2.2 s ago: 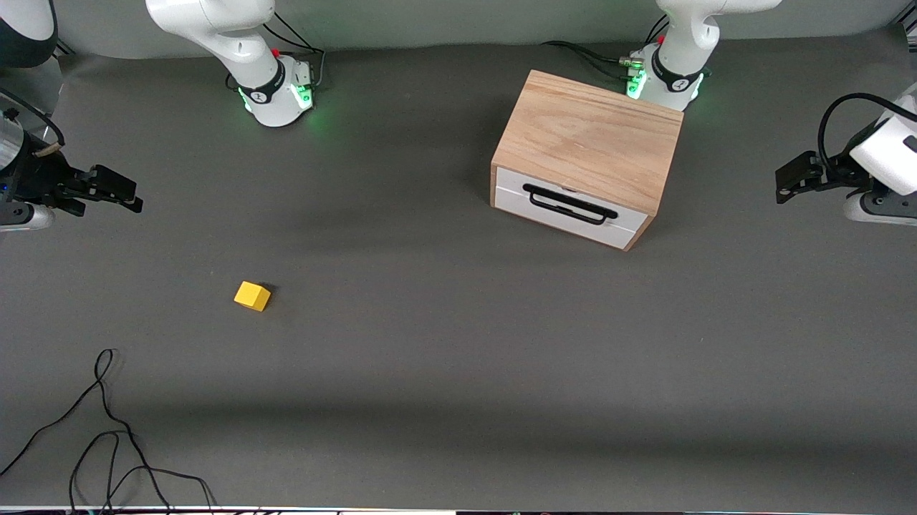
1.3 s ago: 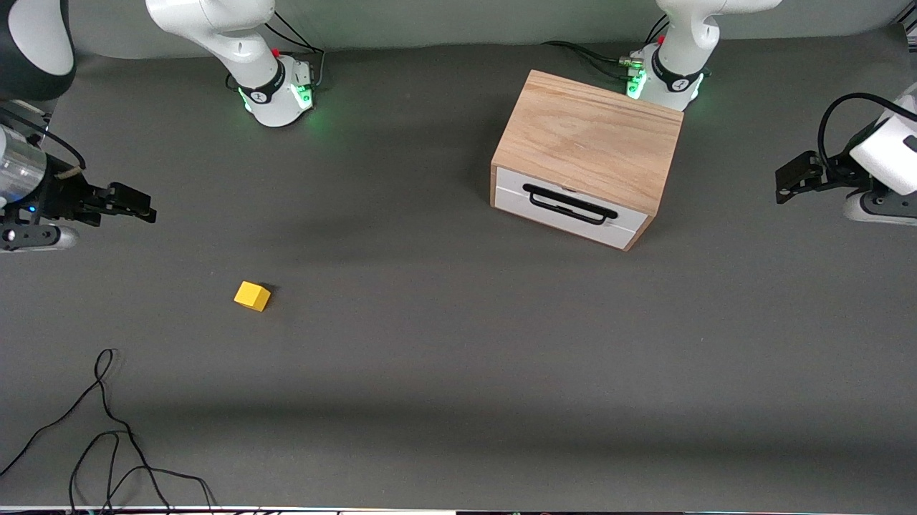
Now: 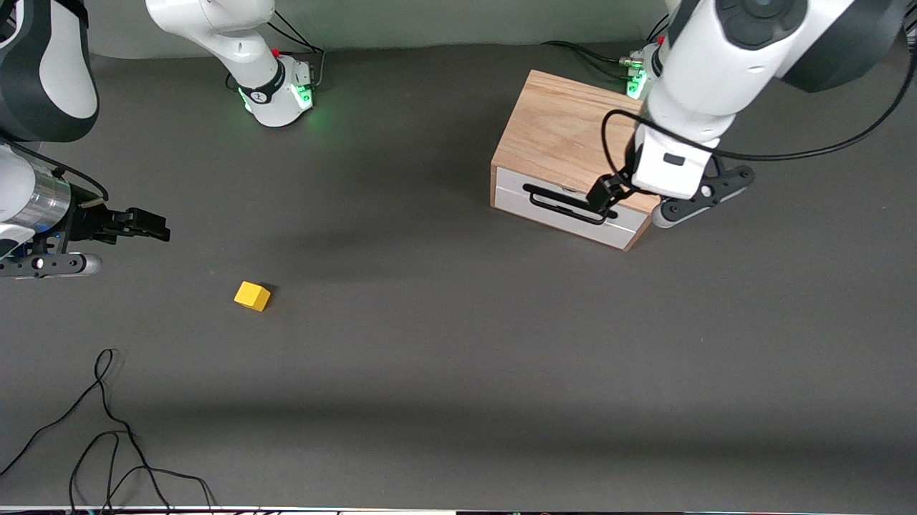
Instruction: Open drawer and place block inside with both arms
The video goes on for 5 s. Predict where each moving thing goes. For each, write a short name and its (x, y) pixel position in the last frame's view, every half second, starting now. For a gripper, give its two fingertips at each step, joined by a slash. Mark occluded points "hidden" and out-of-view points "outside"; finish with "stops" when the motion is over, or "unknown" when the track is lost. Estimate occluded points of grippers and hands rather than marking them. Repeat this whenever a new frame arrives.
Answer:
robot's left gripper: (601, 212)/(649, 187) (588, 226)/(609, 181) (581, 213)/(595, 165) (577, 210)/(591, 163) (565, 233)/(577, 190) (558, 244)/(569, 203) (559, 242)/(571, 202) (557, 242)/(569, 203) (555, 245)/(568, 207) (553, 249)/(565, 212) (553, 258)/(566, 220)

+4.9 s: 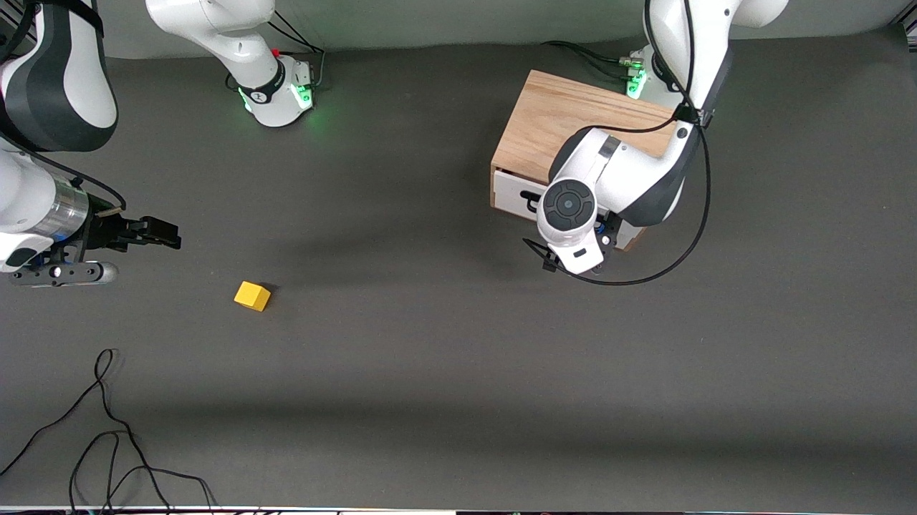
white-fronted wooden drawer: (582, 172) (579, 179) (576, 188) (572, 198) (568, 209) (566, 213) (564, 219) (561, 225) (559, 231) stops
robot's left gripper: (553, 256)/(566, 218) (551, 266)/(563, 228) (547, 275)/(560, 238) (543, 285)/(556, 247) (538, 299)/(551, 261) (537, 304)/(550, 265) (537, 304)/(550, 266) (535, 312)/(549, 273) (529, 325)/(544, 287) stops

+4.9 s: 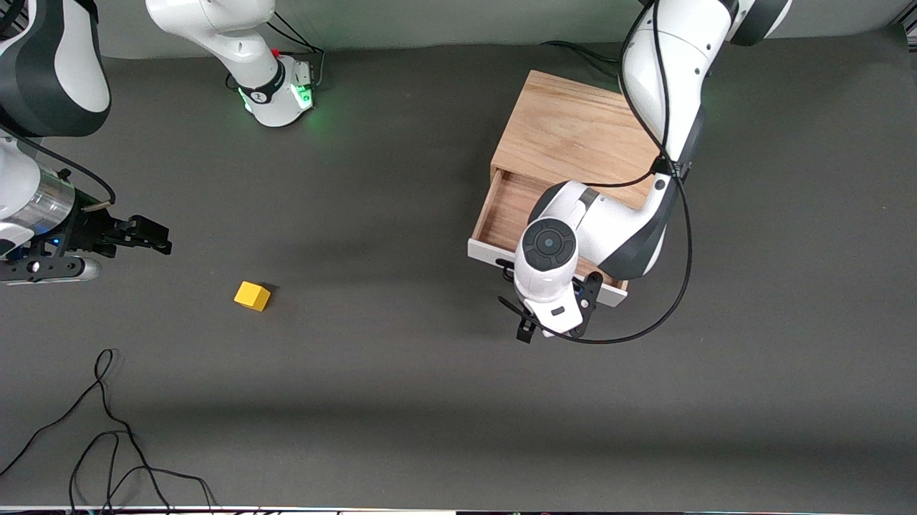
robot's left gripper: (528, 330)/(543, 292) (528, 330)/(543, 292) (529, 330)/(544, 292) (531, 325)/(549, 288) (529, 315)/(548, 279) (533, 313)/(553, 273) (543, 302)/(566, 262) (668, 253)/(716, 217) (771, 215)/(833, 194) (773, 210)/(835, 199) (767, 214)/(829, 211)
robot's right gripper: (117, 252)/(168, 250) (119, 252)/(170, 249) (124, 255)/(174, 253) (140, 258)/(187, 256) (143, 258)/(190, 255) (146, 271)/(193, 269) (176, 290)/(219, 291) (206, 287)/(243, 291) (225, 289)/(260, 295) (237, 296)/(257, 299) (245, 304)/(265, 307)

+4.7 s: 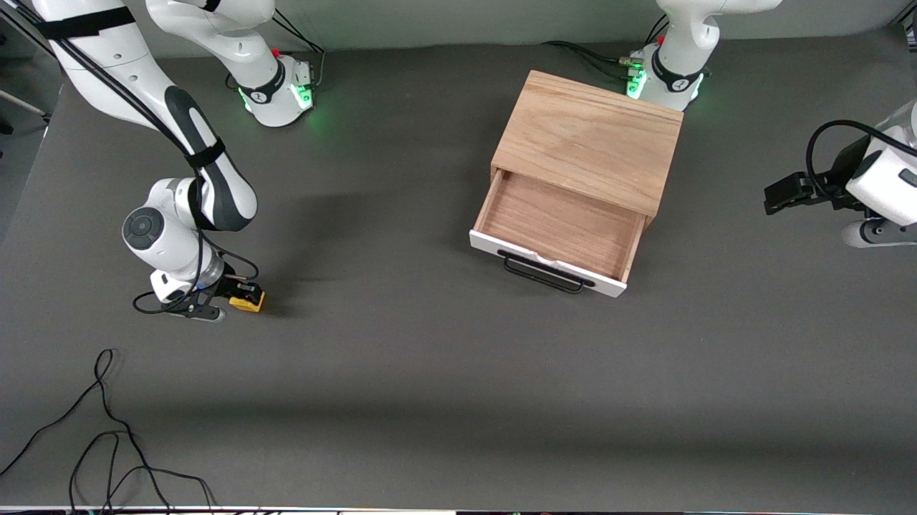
yellow block: (246, 298) (267, 285) (320, 263) (434, 223) (503, 203) (513, 210) (523, 216) (525, 216) hidden hidden hidden
robot's right gripper: (236, 298)/(256, 301) (245, 298)/(266, 302) (298, 265)/(322, 272) (418, 216)/(445, 222) (497, 212)/(524, 215) (502, 225)/(528, 228) (508, 220)/(534, 222) (507, 225)/(532, 226) (517, 220)/(542, 221) (520, 221)/(543, 222) (514, 223)/(549, 225)

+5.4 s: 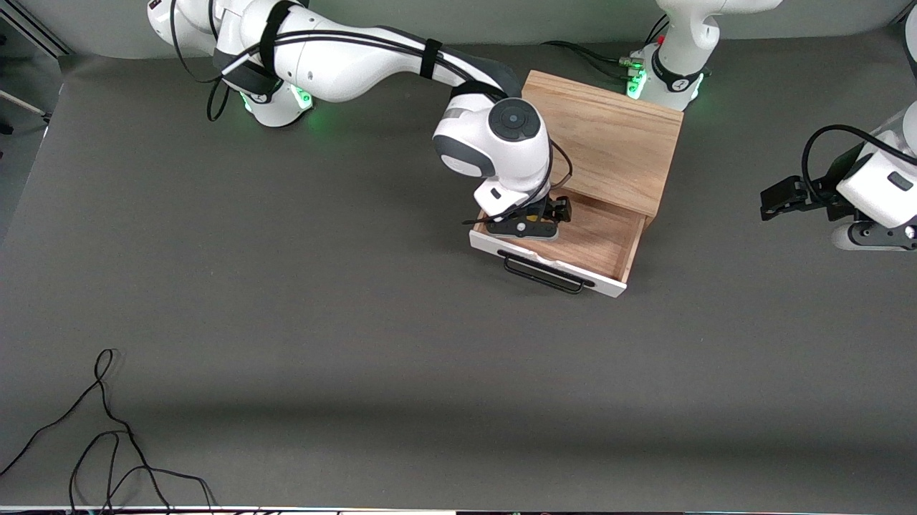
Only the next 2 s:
robot's right gripper: (513, 222)/(554, 224) (475, 225)/(522, 233) (363, 277)/(412, 285) (206, 298)/(253, 306) (130, 255)/(177, 264)

